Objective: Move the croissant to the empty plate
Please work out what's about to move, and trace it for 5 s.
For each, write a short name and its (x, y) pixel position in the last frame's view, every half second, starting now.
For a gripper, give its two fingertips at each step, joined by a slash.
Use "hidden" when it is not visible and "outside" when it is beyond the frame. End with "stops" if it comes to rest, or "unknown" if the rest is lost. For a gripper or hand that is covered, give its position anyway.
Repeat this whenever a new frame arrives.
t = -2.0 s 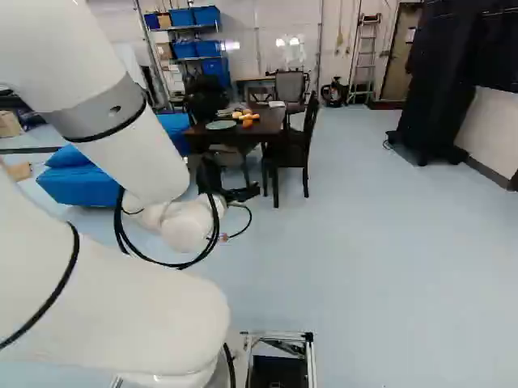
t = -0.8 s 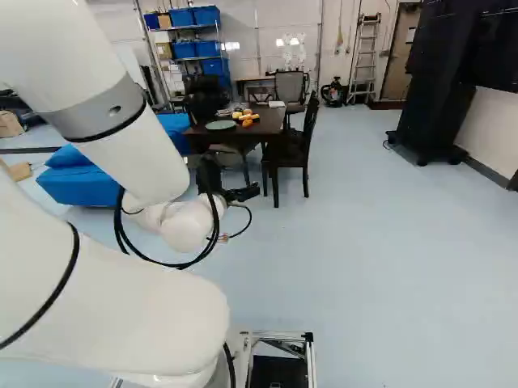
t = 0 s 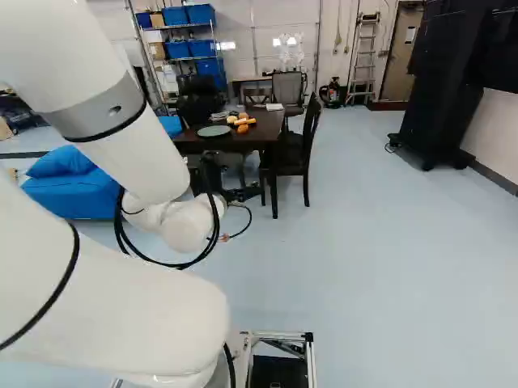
golden brown croissant: (243, 129) (240, 133) (243, 137) (251, 144) (252, 152) (253, 162) (252, 172) (251, 176) hidden hidden hidden
black gripper with orange fingertips: (220, 183)/(257, 186) (220, 183)/(257, 186) (220, 183)/(257, 186) (220, 183)/(257, 186) (220, 183)/(257, 186) (220, 183)/(257, 186) (220, 183)/(257, 186) (220, 182)/(257, 185) (221, 177)/(257, 180) (222, 172)/(258, 175) (223, 167)/(258, 170)

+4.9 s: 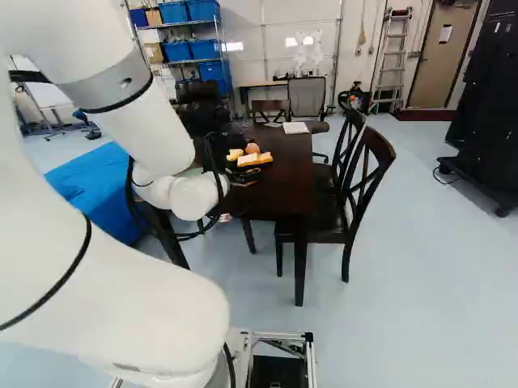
black gripper with orange fingertips: (223, 168)/(258, 171) (224, 162)/(259, 166) (225, 160)/(260, 163) (227, 157)/(260, 161) (228, 157)/(261, 161) (229, 158)/(261, 162) (231, 159)/(262, 163) (232, 162)/(264, 166) (234, 164)/(266, 168) (236, 167)/(268, 171) (236, 169)/(267, 174)

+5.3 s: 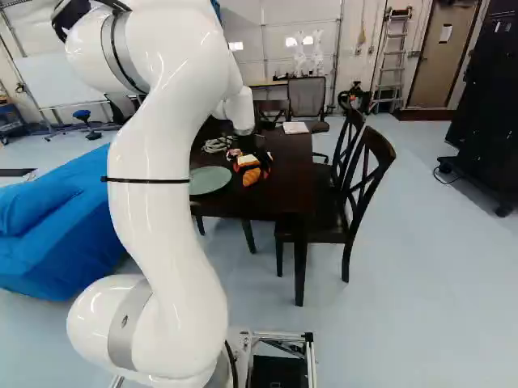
golden brown croissant: (251, 176) (251, 176) (251, 176) (251, 176) (251, 176) (250, 176) (248, 174) (245, 170) (241, 167) (230, 160) (219, 158)
black gripper with orange fingertips: (236, 171)/(266, 175) (236, 172)/(266, 177) (239, 173)/(263, 177) (242, 172)/(260, 176) (244, 172)/(257, 175) (244, 172)/(257, 175) (242, 170)/(255, 172) (238, 165)/(251, 168) (235, 161)/(248, 163) (224, 155)/(237, 157) (213, 152)/(226, 154)

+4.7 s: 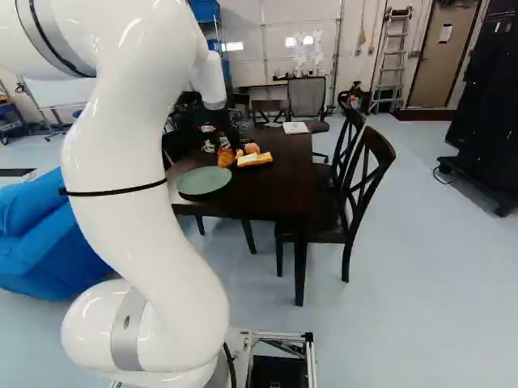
golden brown croissant: (226, 158) (215, 157) (207, 157) (204, 159) (206, 166) (208, 171) (209, 173) (212, 177) stops
black gripper with orange fingertips: (219, 153)/(232, 154) (208, 152)/(221, 153) (200, 152)/(213, 153) (198, 154)/(211, 155) (200, 161)/(213, 162) (202, 167)/(215, 167) (200, 167)/(217, 167) (194, 166)/(223, 167) (193, 165)/(223, 165) (192, 163)/(223, 164) (191, 161)/(223, 162)

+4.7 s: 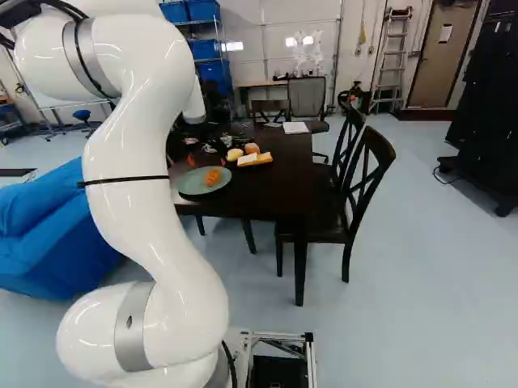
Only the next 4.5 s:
black gripper with orange fingertips: (192, 162)/(223, 163) (190, 160)/(222, 162) (188, 158)/(221, 160) (190, 160)/(223, 161) (194, 162)/(227, 164) (199, 164)/(233, 166) (205, 167)/(238, 168) (207, 168)/(241, 170) (211, 172)/(247, 175) (216, 178)/(253, 181)

